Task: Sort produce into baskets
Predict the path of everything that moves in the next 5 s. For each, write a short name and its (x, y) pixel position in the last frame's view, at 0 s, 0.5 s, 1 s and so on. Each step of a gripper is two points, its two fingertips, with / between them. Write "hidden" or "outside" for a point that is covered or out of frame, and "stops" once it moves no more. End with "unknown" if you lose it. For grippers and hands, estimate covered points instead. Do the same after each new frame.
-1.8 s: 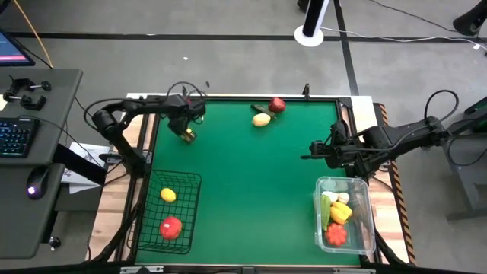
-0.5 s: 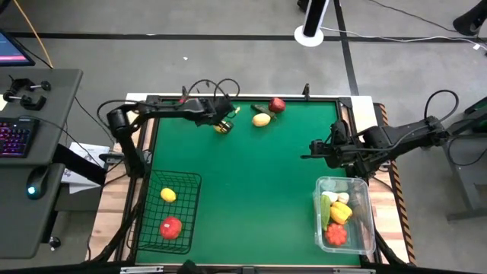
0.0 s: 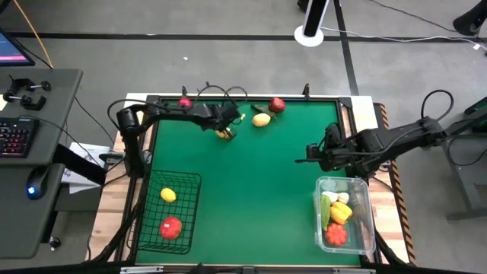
yellow lemon: (223, 132) (238, 158) (238, 159) (237, 159) (237, 160) hidden hidden (212, 160) (190, 176) (183, 187) (180, 202)
robot's left gripper: (224, 123)/(224, 123) (228, 157)/(228, 157) (228, 146)/(230, 150) (229, 141)/(233, 156) (245, 153)/(237, 168) (245, 151)/(236, 164) (242, 146)/(241, 153) (208, 159)/(210, 167) (189, 173)/(192, 180) (177, 182)/(180, 190) (173, 189)/(177, 202)
robot's right gripper: (308, 149)/(323, 148) (307, 155)/(322, 152) (307, 157)/(322, 153) (303, 162)/(318, 159) (302, 162)/(316, 160) (302, 162)/(315, 159) (301, 158)/(315, 154) (300, 149)/(314, 147) (300, 145)/(314, 142) stops

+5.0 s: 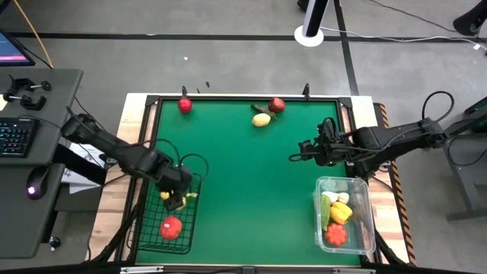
pale yellow mango: (261, 119) (261, 119) (261, 119) (261, 119) (262, 120) (263, 115) (259, 110) (234, 152) (205, 175) (177, 198) (165, 207)
robot's left gripper: (173, 189)/(177, 202) (225, 136)/(233, 148) (259, 111)/(265, 123) (257, 112)/(263, 123) (254, 117)/(259, 129) (256, 114)/(259, 121) (254, 101)/(257, 107) (223, 164)/(226, 171) (165, 194)/(171, 202) (155, 201)/(160, 215) (169, 163)/(175, 173)
robot's right gripper: (300, 143)/(314, 139) (297, 138)/(312, 135) (298, 134)/(312, 133) (298, 133)/(312, 133) (298, 134)/(312, 134) (298, 135)/(312, 135) (299, 135)/(313, 134) (298, 143)/(312, 137) (288, 142)/(301, 137) (281, 137)/(292, 137) (257, 127)/(269, 128)

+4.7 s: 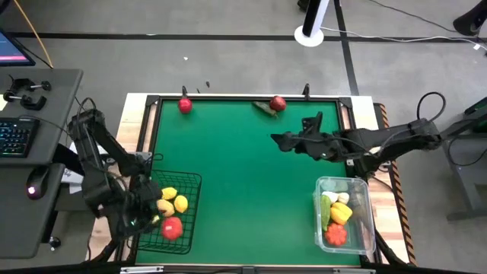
dark green cucumber: (266, 109) (266, 109) (266, 109) (266, 111) (250, 106) (247, 125) hidden hidden hidden (352, 228) (352, 228)
robot's left gripper: (161, 198)/(165, 211) (167, 139)/(174, 146) (169, 122)/(177, 126) (168, 119)/(177, 123) (168, 119)/(178, 124) (171, 120)/(180, 125) (176, 127)/(185, 135) (178, 128)/(188, 137) (178, 125)/(187, 134) (178, 125)/(187, 135) (179, 122)/(188, 131)
robot's right gripper: (273, 134)/(283, 135) (254, 112)/(265, 114) (253, 109)/(265, 105) (258, 114)/(268, 107) (251, 112)/(253, 110) (251, 128)/(253, 125) (289, 189)/(293, 185) (340, 206)/(346, 205) (346, 218)/(357, 215) (289, 205)/(302, 203) (281, 111)/(295, 110)

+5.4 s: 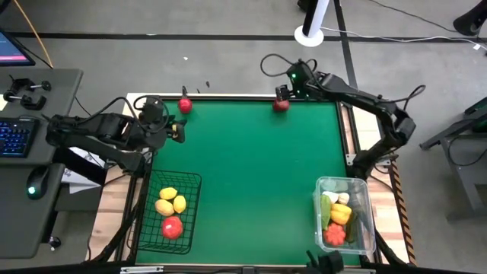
dark red apple: (281, 104) (281, 104) (281, 104) (281, 104) (284, 114) (284, 123) (287, 131) (288, 135) stops
robot's right gripper: (283, 92)/(296, 89) (273, 92)/(286, 89) (273, 97)/(287, 94) (272, 98)/(285, 97) (274, 108)/(288, 107) (273, 122)/(286, 118) (277, 128)/(286, 124) (279, 128)/(280, 127) (272, 116)/(272, 116) (289, 130)/(295, 124) (286, 131)/(302, 132)

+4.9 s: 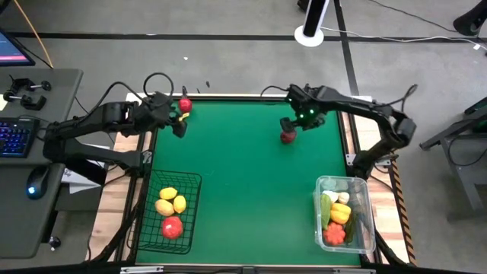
dark red apple: (288, 135) (288, 135) (287, 135) (282, 133) (272, 128) (263, 148) (237, 163) (210, 177) (189, 183) (186, 186) (185, 188)
robot's left gripper: (176, 108)/(186, 115) (176, 108)/(186, 116) (176, 108)/(186, 116) (175, 106)/(185, 115) (176, 107)/(186, 115) (187, 116)/(196, 119) (200, 118)/(205, 123) (185, 125)/(185, 134) (189, 125)/(190, 134) (192, 122)/(194, 131) (195, 122)/(198, 130)
robot's right gripper: (288, 133)/(303, 130) (285, 126)/(298, 135) (281, 129)/(294, 137) (278, 128)/(288, 134) (269, 120)/(277, 118) (258, 150)/(262, 142) (221, 170)/(223, 161) (206, 181)/(210, 174) (191, 183)/(193, 174) (183, 188)/(188, 178) (184, 188)/(190, 177)

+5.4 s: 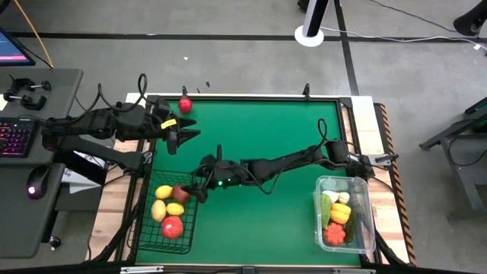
robot's left gripper: (196, 122)/(200, 131) (195, 131)/(197, 141) (204, 110)/(213, 117) (181, 103)/(193, 107) (182, 96)/(193, 100) (177, 96)/(191, 104) (177, 102)/(193, 111) (178, 99)/(195, 107) stops
robot's right gripper: (182, 186)/(191, 173) (245, 158)/(258, 144) (282, 145)/(297, 134) (272, 168)/(279, 159) (273, 162)/(281, 153) (273, 158)/(282, 150) (272, 156)/(282, 149) stops

